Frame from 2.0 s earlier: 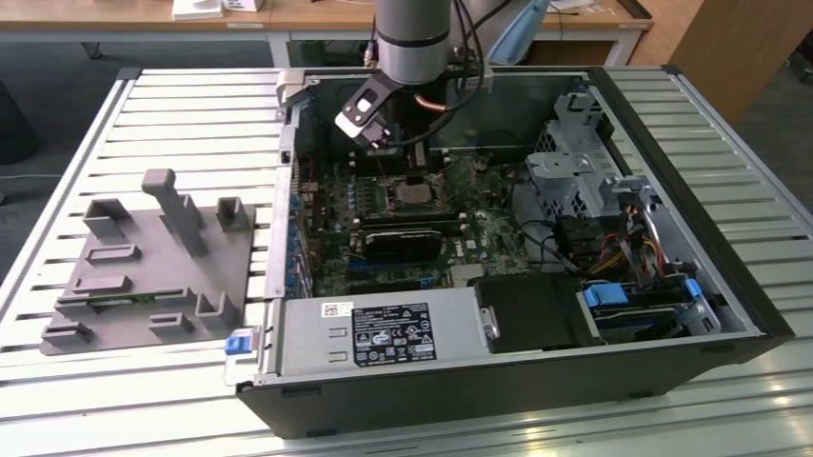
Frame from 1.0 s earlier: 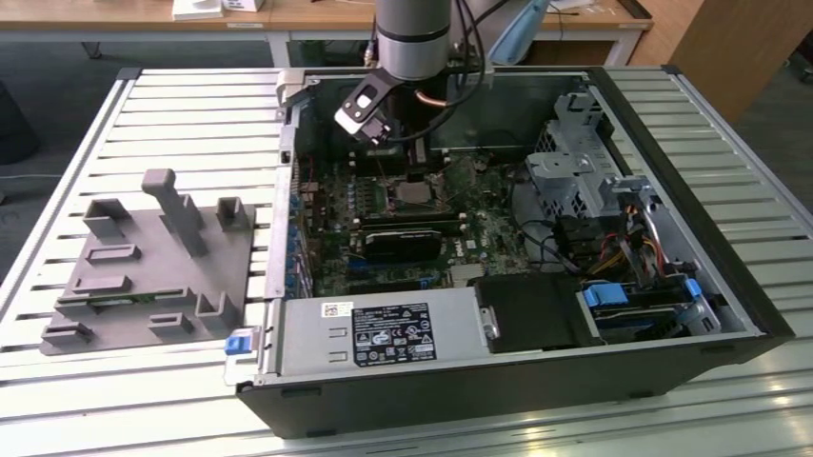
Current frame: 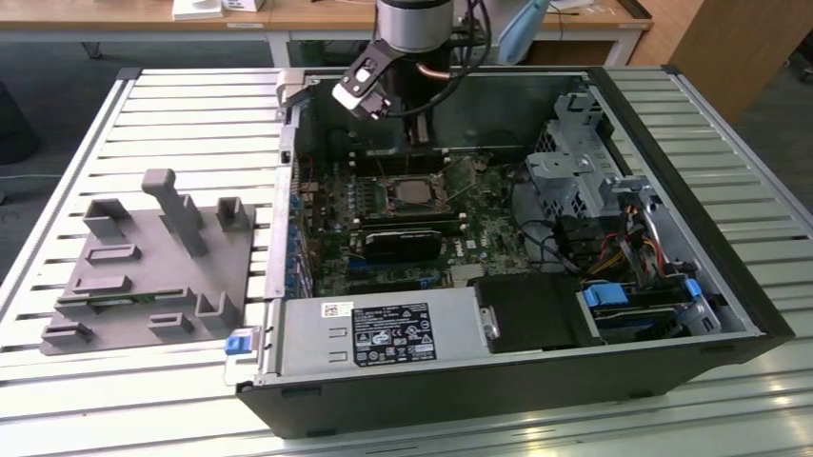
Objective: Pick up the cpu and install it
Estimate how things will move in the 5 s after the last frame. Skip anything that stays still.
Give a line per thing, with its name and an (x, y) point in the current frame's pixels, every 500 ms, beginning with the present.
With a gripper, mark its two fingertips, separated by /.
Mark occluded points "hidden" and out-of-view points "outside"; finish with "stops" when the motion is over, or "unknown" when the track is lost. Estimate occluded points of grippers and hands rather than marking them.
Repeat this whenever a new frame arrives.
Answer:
gripper: (416, 181)/(416, 181) (417, 172)/(417, 172) (418, 177)/(418, 177) (428, 178)/(428, 177) (444, 177)/(444, 177) (456, 177)/(456, 177) (459, 177)/(458, 177) (465, 177)/(465, 177) (468, 177)/(468, 177) (476, 176)/(475, 175) (481, 176)/(481, 176)

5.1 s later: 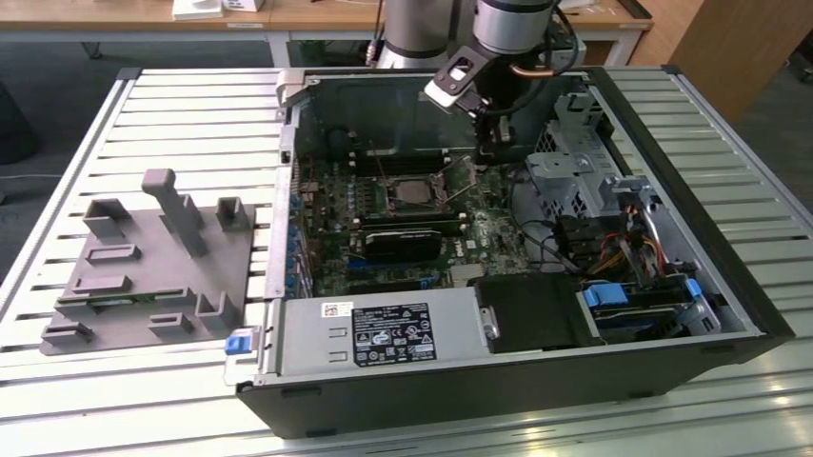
gripper: (482, 176)/(482, 176) (488, 176)/(488, 176) (489, 178)/(489, 178) (488, 182)/(488, 182) (485, 183)/(485, 183) (482, 182)/(481, 182) (478, 182)/(478, 182) (474, 182)/(474, 182) (469, 182)/(469, 182) (463, 183)/(463, 182) (457, 184)/(457, 183)

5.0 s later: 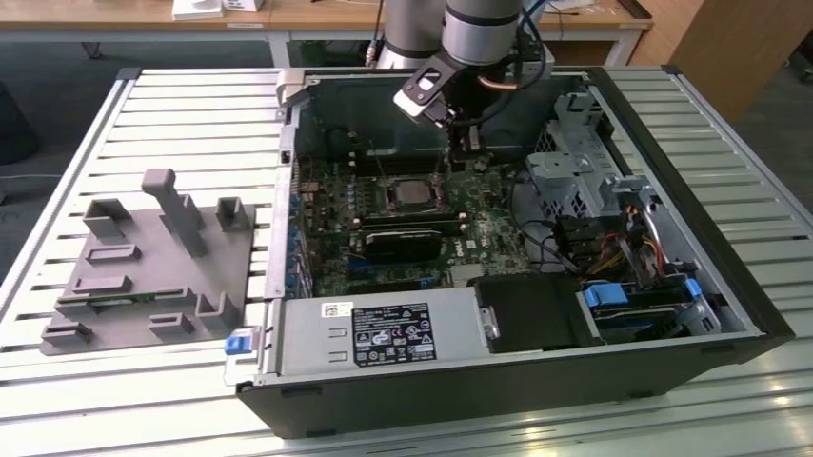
metal CPU socket lever: (446, 187) (443, 187) (441, 187) (438, 187) (432, 189) (427, 192) (424, 194) (422, 197) stops
gripper: (457, 184)/(457, 183) (452, 184)/(452, 184) (449, 186)/(449, 185) (442, 189)/(442, 189) (429, 193)/(429, 193) (417, 196)/(417, 195) (410, 198)/(410, 198) (406, 201)/(406, 200) (402, 203)/(402, 203) stops

